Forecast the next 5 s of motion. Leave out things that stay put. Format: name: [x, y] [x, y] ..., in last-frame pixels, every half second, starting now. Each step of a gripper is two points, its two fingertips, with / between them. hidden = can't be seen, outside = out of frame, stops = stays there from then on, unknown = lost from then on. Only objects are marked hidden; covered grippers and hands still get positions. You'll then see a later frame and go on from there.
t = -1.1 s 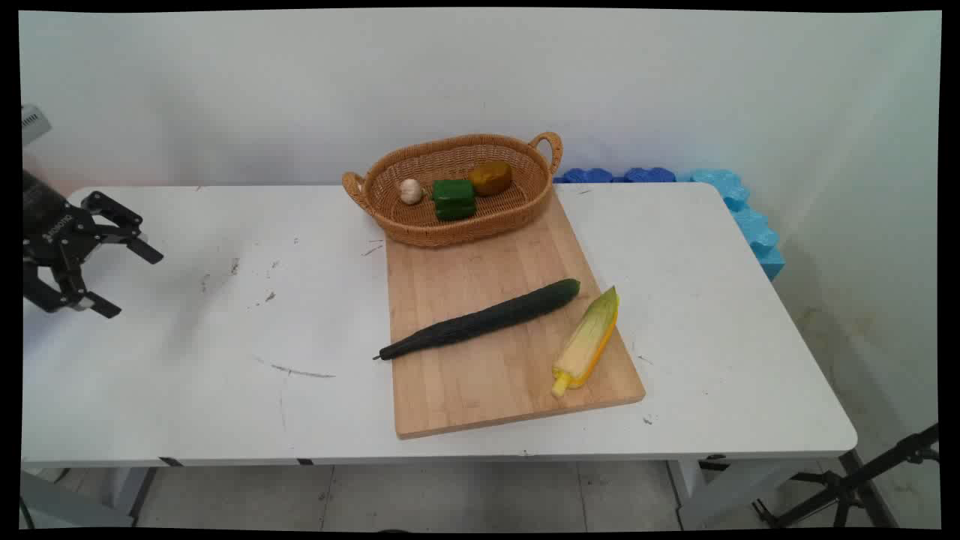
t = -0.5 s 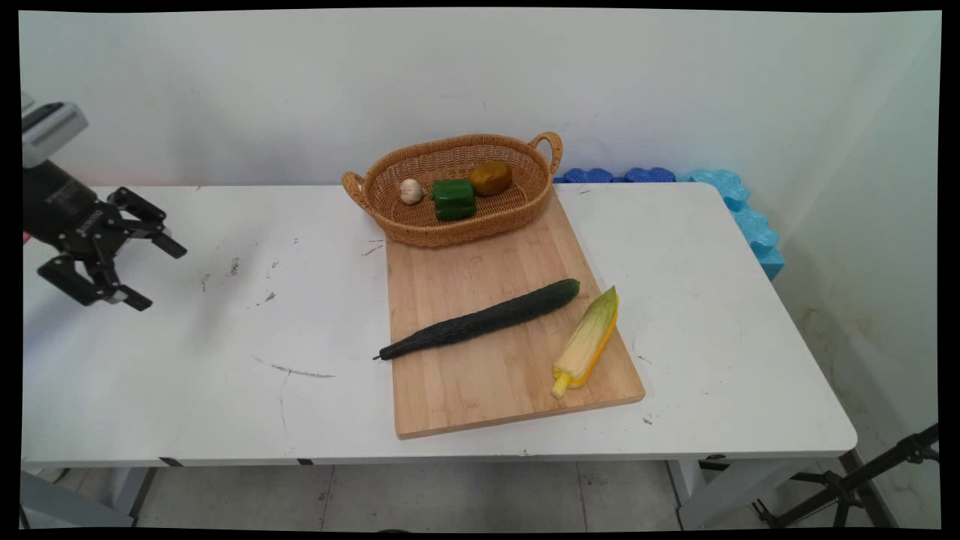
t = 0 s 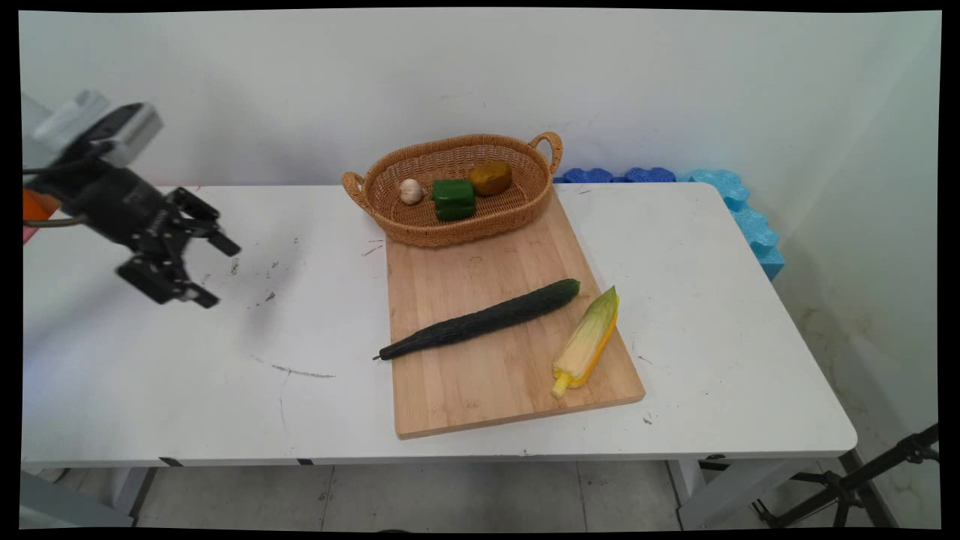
long dark green cucumber: [483, 321] [483, 321] [483, 321] [483, 321] [483, 321] [483, 321] [483, 319] [488, 303] [497, 277] [499, 234] [493, 196]
black two-finger gripper: [237, 252]/[214, 301] [319, 254]/[316, 301] [381, 263]/[388, 309] [432, 276]/[444, 320] [467, 287]/[482, 328] [481, 297]/[499, 335] [486, 304]/[499, 330] [493, 292]/[503, 312] [503, 266]/[512, 286] [504, 224]/[512, 244] [496, 187]/[504, 206]

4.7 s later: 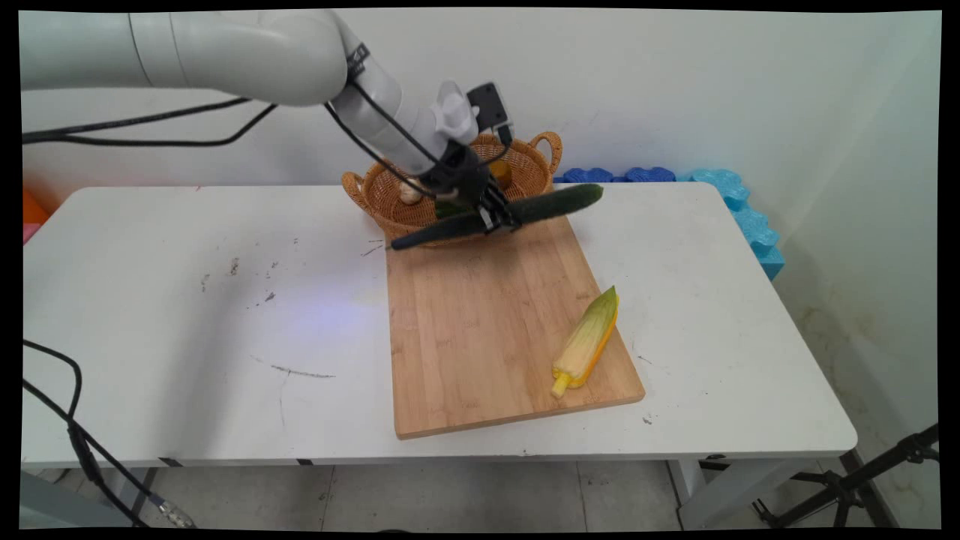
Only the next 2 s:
long dark green cucumber: [499, 218] [489, 185] [481, 178] [475, 180] [473, 192]
black two-finger gripper: [504, 208]/[511, 228] [493, 176]/[500, 195] [484, 170]/[490, 189] [476, 169]/[480, 193] [470, 166]/[473, 208]

